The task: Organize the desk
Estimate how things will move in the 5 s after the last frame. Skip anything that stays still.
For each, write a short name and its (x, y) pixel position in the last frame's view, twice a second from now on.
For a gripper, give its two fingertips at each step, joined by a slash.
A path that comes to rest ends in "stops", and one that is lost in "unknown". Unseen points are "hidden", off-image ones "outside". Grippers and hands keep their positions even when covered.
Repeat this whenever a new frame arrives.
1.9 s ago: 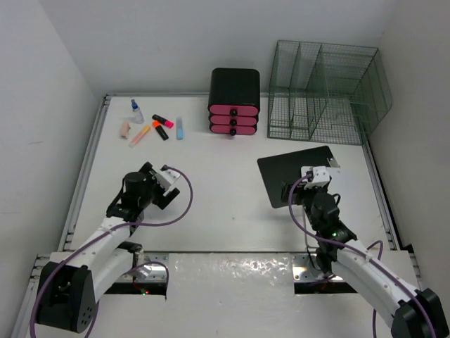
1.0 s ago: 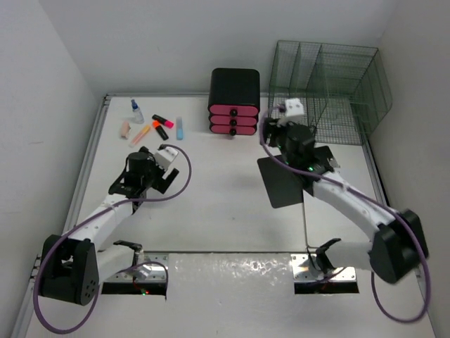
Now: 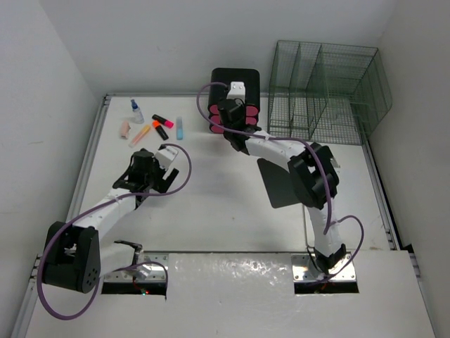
top pink drawer: (233, 110) (233, 110) (234, 114) (235, 121) (234, 124) stops
black highlighter with orange cap: (160, 130) (160, 130) (160, 130) (160, 130) hidden hidden (160, 130) (160, 130) (162, 129) (160, 137) (193, 125)
black highlighter with pink cap: (162, 121) (162, 121) (162, 121) (162, 121) hidden hidden hidden hidden (169, 118) (172, 116) hidden
robot's left gripper: (145, 167)/(166, 181) (146, 168)/(167, 182) (146, 168)/(166, 182) (145, 168)/(166, 182) (143, 166)/(164, 180) (159, 126)/(178, 136) (158, 126)/(178, 129) (153, 133)/(171, 132) (161, 132)/(170, 131) (160, 139)/(165, 138) (157, 116)/(163, 117)
robot's right gripper: (229, 110)/(239, 110) (232, 113)/(238, 113) (232, 118)/(238, 118) (233, 137)/(240, 136) (224, 141)/(247, 137) (237, 145)/(262, 137) (249, 144)/(275, 137) stops

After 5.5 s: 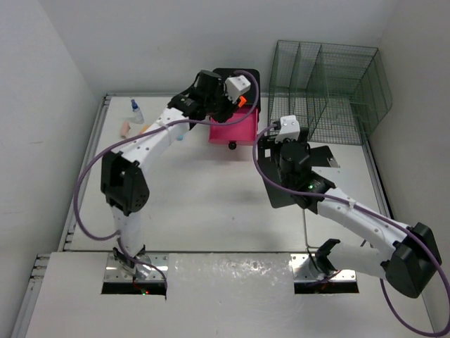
black highlighter with orange cap: (235, 108) (229, 123) (228, 127) stops
light blue highlighter: (179, 128) (179, 128) (179, 128) (179, 128) (179, 128) (181, 129) (180, 123) (175, 101) (201, 117) (219, 124) (220, 124)
robot's left gripper: (228, 111)/(232, 115) (228, 120)/(235, 131) (210, 92)/(223, 102) (166, 99)/(180, 104) (177, 118)/(188, 120) (177, 128)/(187, 130) (181, 130)/(185, 130) (175, 101)/(180, 100) (210, 117)/(215, 117) (219, 120)/(225, 120) (218, 120)/(223, 121)

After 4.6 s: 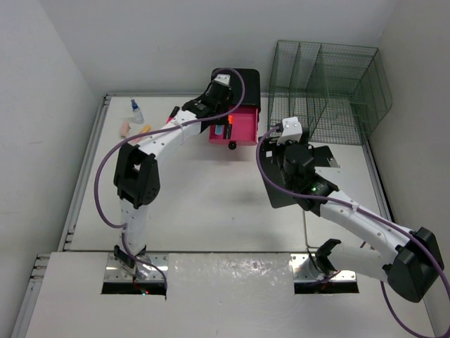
black highlighter with pink cap: (173, 116) (173, 116) (173, 116) hidden (173, 116) (173, 116) (175, 115) (173, 109) hidden (234, 127) (235, 127)
robot's left gripper: (219, 118)/(224, 119) (218, 121)/(223, 121) (215, 119)/(225, 120) (213, 104)/(225, 105) (151, 85)/(170, 84) (168, 116)/(185, 119) (175, 116)/(179, 117) (174, 113)/(179, 113) (231, 105)/(237, 106) (232, 125)/(238, 126) (234, 123)/(239, 124)

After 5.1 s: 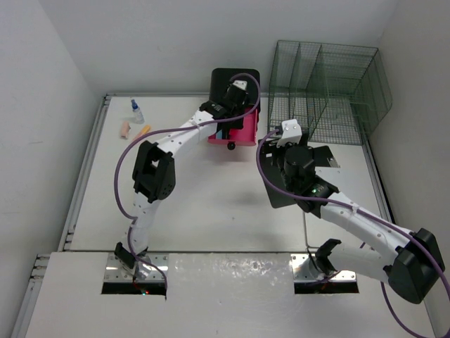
pale orange highlighter: (140, 136) (140, 136) (140, 136) (140, 136) (140, 136) (140, 136) (149, 138) (173, 132) (197, 131) (206, 140) (211, 141)
robot's left gripper: (234, 124)/(239, 125) (233, 120)/(242, 121) (233, 116)/(242, 121) (129, 121)/(150, 129) (134, 130)/(149, 136) (137, 135)/(150, 139) (147, 140)/(151, 141) (187, 118)/(190, 120) (199, 129)/(202, 133) (208, 142)/(209, 146) (216, 145)/(216, 150)
robot's right gripper: (262, 143)/(289, 137) (262, 143)/(289, 137) (262, 143)/(289, 137) (262, 143)/(289, 137) (262, 142)/(290, 136) (262, 142)/(290, 136) (262, 142)/(289, 137) (235, 139)/(258, 129) (217, 134)/(230, 113) (222, 146)/(224, 122) (218, 141)/(217, 127)

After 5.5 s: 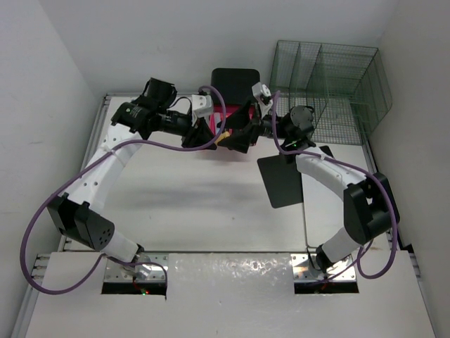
pale orange highlighter: (215, 142) (216, 140) (217, 135) (233, 127) (250, 121) (250, 125) (248, 128) (249, 128) (250, 128) (250, 128) (249, 124)
robot's left gripper: (217, 142)/(218, 147) (218, 141)/(218, 146) (218, 129)/(223, 149) (191, 114)/(211, 130) (178, 114)/(201, 128) (181, 118)/(203, 131) (180, 117)/(202, 132) (180, 118)/(201, 133) (171, 116)/(194, 130) (145, 123)/(170, 132) (147, 123)/(172, 132)
robot's right gripper: (217, 141)/(217, 125) (217, 138)/(217, 129) (218, 132)/(219, 128) (246, 103)/(250, 101) (252, 116)/(257, 115) (251, 121)/(256, 119) (248, 120)/(255, 118) (245, 125)/(260, 120) (257, 127)/(266, 124) (239, 159)/(252, 157) (226, 150)/(237, 148)

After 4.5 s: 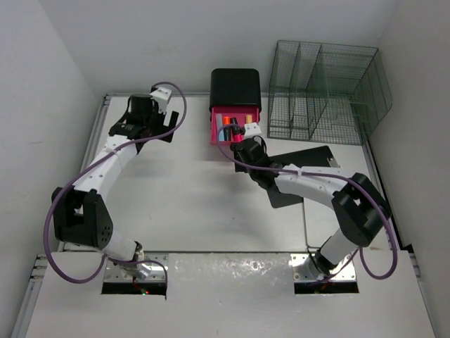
top pink drawer: (235, 126) (235, 124) (234, 120) (233, 117) (234, 109) stops
black highlighter with orange cap: (227, 128) (227, 125) (226, 120) (226, 115) hidden hidden hidden hidden hidden hidden hidden
light blue highlighter: (220, 127) (220, 123) (219, 117) (219, 112) hidden hidden hidden hidden hidden hidden hidden
pale orange highlighter: (250, 128) (249, 124) (249, 118) (249, 112) hidden hidden hidden hidden hidden hidden hidden
robot's right gripper: (239, 159)/(252, 157) (226, 150)/(237, 148) (229, 144)/(235, 143) (231, 125)/(237, 124) (232, 110)/(238, 110) (231, 110)/(238, 110) (227, 120)/(245, 119) (229, 123)/(243, 123) (232, 124)/(243, 125) (232, 119)/(240, 120) (232, 121)/(238, 122)

